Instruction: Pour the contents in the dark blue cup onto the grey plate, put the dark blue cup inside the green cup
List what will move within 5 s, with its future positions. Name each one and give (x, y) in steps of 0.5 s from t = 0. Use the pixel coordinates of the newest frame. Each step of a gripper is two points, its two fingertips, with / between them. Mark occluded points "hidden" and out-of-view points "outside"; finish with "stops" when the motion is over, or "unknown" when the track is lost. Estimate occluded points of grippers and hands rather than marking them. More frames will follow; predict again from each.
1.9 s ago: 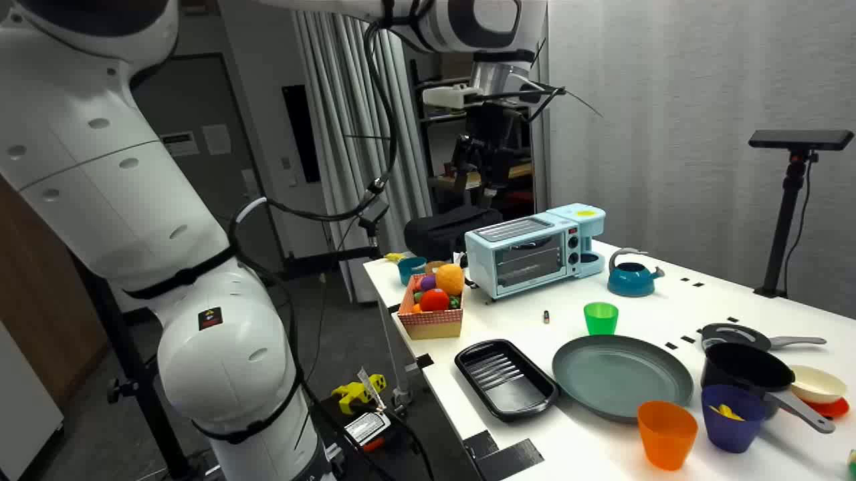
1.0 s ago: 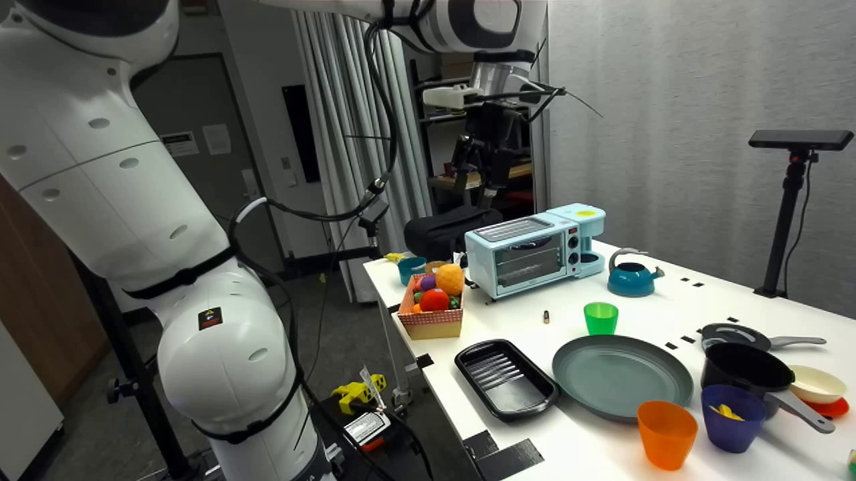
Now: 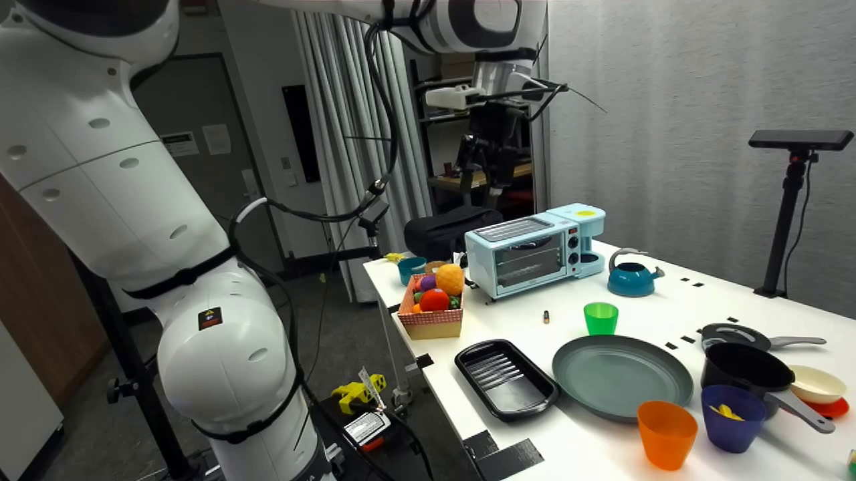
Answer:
gripper: (487, 208)/(465, 194) (547, 235)/(521, 221) (598, 255)/(569, 238) (598, 254)/(568, 237) (629, 268)/(597, 250) (669, 313)/(635, 290) (720, 329)/(685, 304) (740, 333)/(704, 307) (739, 339)/(703, 313) (745, 380)/(709, 351) (758, 414)/(720, 383)

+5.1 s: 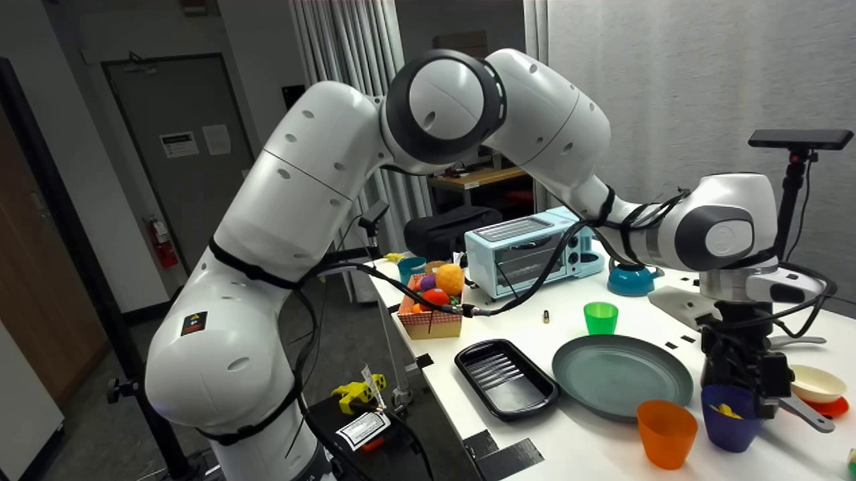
dark blue cup: (733, 418) (726, 417) (723, 417) (723, 417) (726, 406) (730, 394) (724, 351) (705, 341) (694, 343) stops
yellow toy fry: (724, 410) (717, 409) (714, 410) (713, 411) (717, 398) (721, 386) (714, 343) (695, 334) (683, 337) stops
yellow toy fry: (730, 414) (726, 413) (724, 413) (724, 413) (728, 401) (732, 389) (725, 346) (705, 336) (694, 338) stops
yellow toy fry: (734, 417) (729, 416) (727, 416) (726, 416) (729, 403) (732, 390) (725, 347) (708, 340) (698, 342) stops
gripper: (761, 417)/(723, 386) (764, 415)/(726, 385) (757, 429)/(719, 398) (754, 432)/(718, 402) (748, 429)/(719, 405) (755, 416)/(723, 392) (755, 357)/(719, 337) (737, 344)/(697, 325) (726, 347)/(685, 327) stops

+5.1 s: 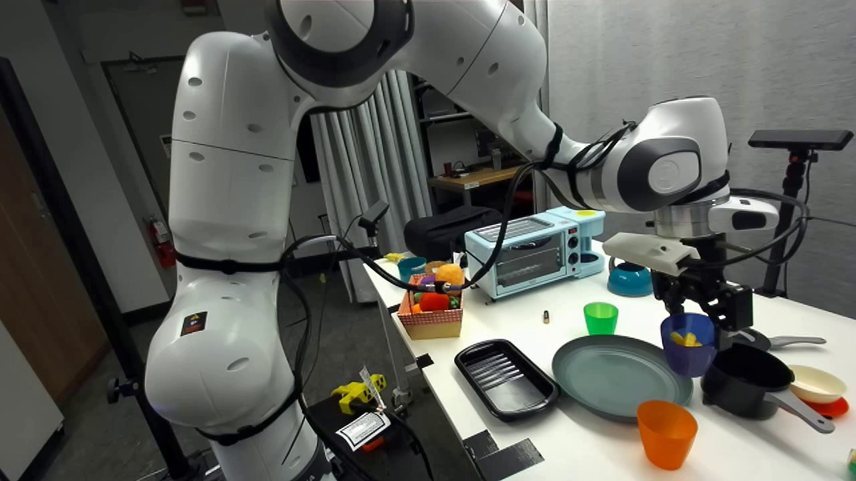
dark blue cup: (690, 345) (668, 333) (638, 303) (626, 291) (613, 279) (621, 268) (631, 250) (627, 224) (625, 205) (624, 191) (626, 172)
yellow toy fry: (678, 338) (658, 329) (631, 305) (621, 292) (610, 279) (621, 268) (635, 262) hidden (607, 351) (583, 366) (578, 369)
yellow toy fry: (690, 339) (668, 330) (639, 306) (628, 293) (617, 280) (627, 269) (641, 263) hidden (617, 344) (602, 366) (599, 370)
yellow toy fry: (693, 343) (671, 333) (642, 307) (630, 295) (619, 283) (627, 272) (641, 266) hidden (616, 275) (593, 364) (588, 382)
yellow toy fry: hidden hidden hidden hidden hidden hidden hidden hidden hidden (635, 208) (634, 230)
gripper: (721, 348)/(681, 329) (693, 336)/(657, 319) (663, 308)/(631, 294) (659, 295)/(628, 282) (635, 284)/(605, 271) (644, 265)/(612, 252) (662, 247)/(626, 236) (649, 219)/(612, 212) (660, 209)/(620, 202) (660, 186)/(620, 181) (663, 160)/(622, 155)

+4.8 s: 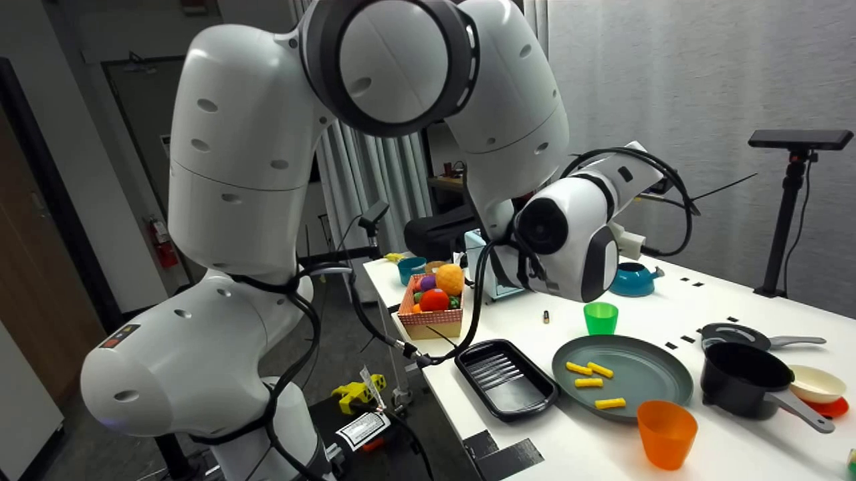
dark blue cup: (623, 179) (629, 162) (631, 146) (635, 161) (630, 182) (621, 203) (611, 223) (606, 242) (600, 264) (601, 272) (603, 277)
yellow toy fry: (637, 199) (628, 277) (603, 359) stops
yellow toy fry: hidden (634, 217) (637, 400) stops
gripper: (662, 169)/(621, 164) (662, 155)/(621, 149) (658, 138)/(617, 134) (668, 156)/(628, 148) (657, 176)/(624, 166) (645, 205)/(616, 194) (634, 226)/(607, 215) (627, 242)/(600, 233) (619, 264)/(594, 256) (622, 272)/(597, 264) (624, 276)/(600, 267)

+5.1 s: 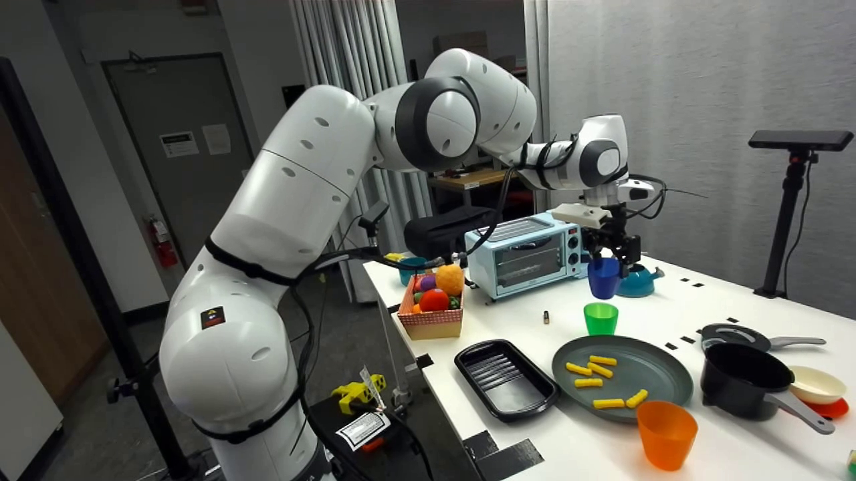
dark blue cup: (603, 278) (605, 285) (607, 292) (608, 298) (607, 303) (607, 314) stops
gripper: (623, 277)/(599, 269) (620, 286)/(597, 277) (626, 294)/(602, 284) (628, 302)/(604, 292) (628, 301)/(599, 290) (629, 298)/(600, 286) (639, 280)/(609, 269) (653, 255)/(618, 246) (649, 253)/(611, 243) (644, 263)/(603, 252) (639, 272)/(597, 259)

